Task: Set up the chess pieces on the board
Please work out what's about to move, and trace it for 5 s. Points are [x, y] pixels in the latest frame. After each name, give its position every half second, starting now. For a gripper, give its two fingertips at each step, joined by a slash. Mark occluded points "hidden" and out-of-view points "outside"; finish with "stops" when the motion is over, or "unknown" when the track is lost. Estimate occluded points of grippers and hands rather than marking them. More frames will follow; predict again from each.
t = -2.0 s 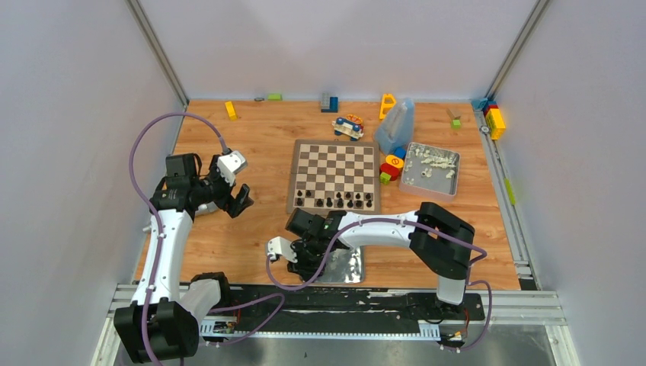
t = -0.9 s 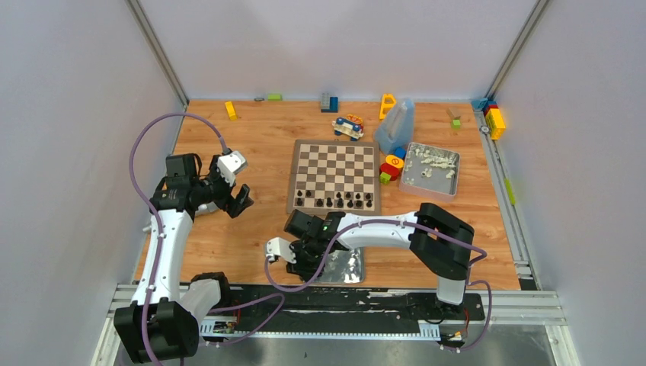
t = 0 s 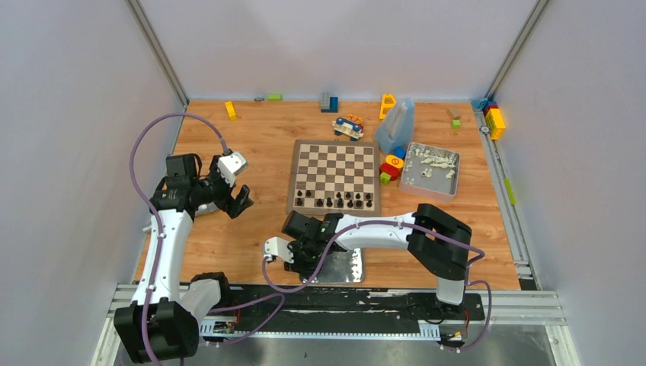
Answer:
robot's left gripper: [235, 182]/[252, 202] [235, 182]/[252, 202] [235, 183]/[252, 203] [236, 184]/[253, 203] [236, 184]/[253, 204] [237, 186]/[253, 205] [237, 185]/[253, 206] [237, 185]/[253, 206] [240, 187]/[254, 205] [249, 184]/[261, 203] [243, 185]/[258, 206]
robot's right gripper: [304, 276]/[304, 271] [304, 273]/[304, 272] [305, 265]/[305, 264] [306, 269]/[305, 259] [302, 273]/[301, 262] [302, 275]/[302, 266] [300, 272]/[300, 268] [300, 270]/[300, 266] [308, 251]/[308, 251] [313, 248]/[315, 241] [302, 264]/[302, 248]

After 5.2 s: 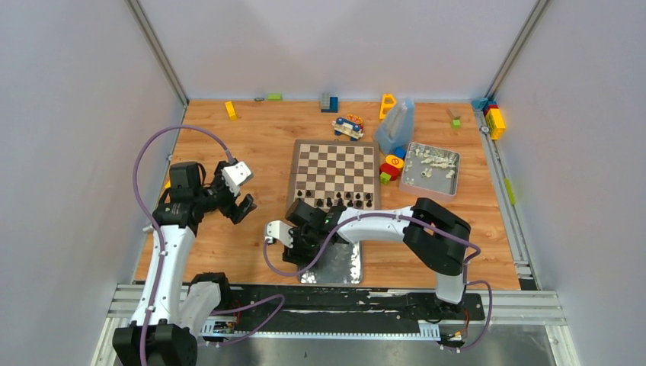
robot's left gripper: [240, 184]/[256, 206] [240, 186]/[256, 207] [242, 189]/[256, 211] [249, 192]/[260, 213] [285, 194]/[288, 214] [319, 194]/[316, 209] [325, 194]/[323, 205] [326, 197]/[325, 202] [326, 197]/[326, 198] [324, 177]/[324, 179] [324, 184]/[325, 186]
robot's right gripper: [300, 266]/[300, 250] [298, 257]/[298, 252] [303, 250]/[304, 248] [309, 245]/[309, 243] [320, 209]/[320, 208] [326, 197]/[326, 197] [327, 198]/[327, 197] [327, 198]/[327, 198] [328, 198]/[329, 197] [353, 175]/[356, 175] [382, 174]/[385, 173]

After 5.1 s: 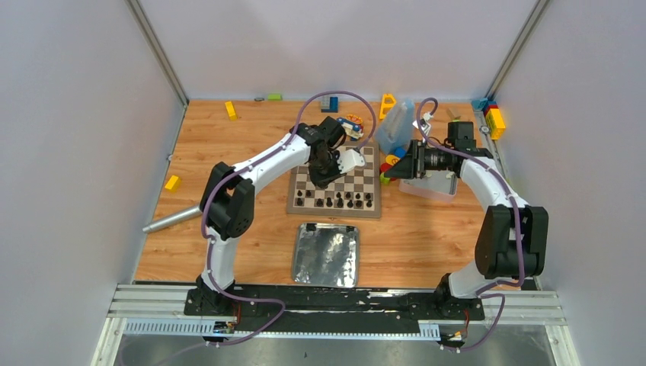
robot's left gripper: [324, 187]/[324, 188] [321, 193]/[321, 194] [319, 194]/[319, 195] [319, 193]/[319, 194] [319, 194]/[319, 195] [318, 192]/[320, 197] [318, 184]/[321, 193] [286, 148]/[296, 163] [271, 153]/[283, 168] [269, 155]/[281, 170] [268, 158]/[279, 172]
robot's right gripper: [385, 174]/[387, 173] [386, 175]/[388, 174] [386, 175]/[388, 174] [386, 175]/[388, 174] [386, 175]/[388, 174] [386, 175]/[388, 174] [386, 176]/[388, 175] [354, 228]/[358, 218] [348, 234]/[350, 225] [346, 234]/[347, 228] [345, 235]/[346, 232]

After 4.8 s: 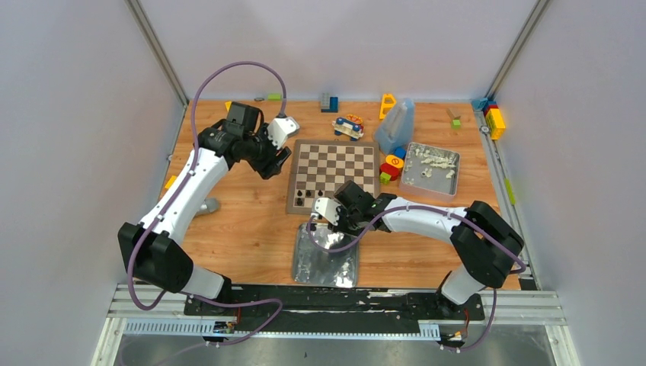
robot's left gripper: [268, 157]/[280, 172] [267, 158]/[279, 172] [267, 159]/[278, 174] [267, 163]/[278, 177] [294, 191]/[294, 206] [317, 211]/[309, 225] [316, 217]/[309, 227] [319, 217]/[312, 227] [318, 219]/[315, 225] [315, 224]/[315, 224] [312, 212]/[312, 212]
robot's right gripper: [346, 234]/[346, 230] [345, 236]/[346, 232] [346, 236]/[346, 235] [346, 239]/[346, 238] [333, 237]/[333, 236] [314, 229]/[314, 228] [317, 229]/[317, 228] [317, 227]/[316, 226] [318, 224]/[318, 223] [319, 222]/[318, 221] [342, 209]/[343, 200]

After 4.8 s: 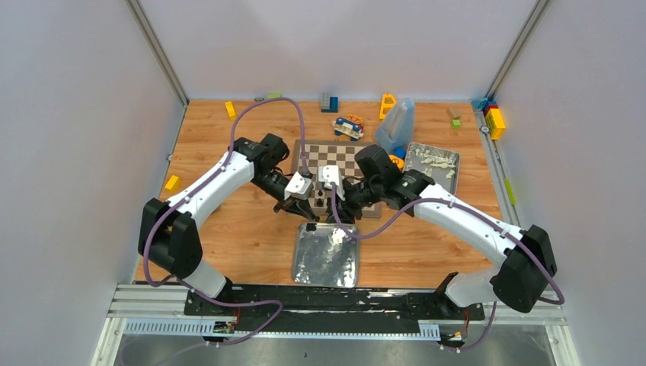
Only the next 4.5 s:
robot's left gripper: [314, 220]/[314, 220] [314, 194]/[314, 194] [321, 188]/[321, 188] [333, 185]/[333, 185] [335, 183]/[335, 183] [335, 183]/[335, 183] [335, 183]/[336, 186] [334, 178]/[335, 194] [339, 180]/[339, 193] [339, 181]/[339, 191]
robot's right gripper: [327, 221]/[326, 213] [363, 197]/[366, 190] [357, 199]/[362, 190] [342, 180]/[345, 175] [339, 182]/[340, 180] [338, 182]/[338, 181] [337, 183]/[337, 182] stops

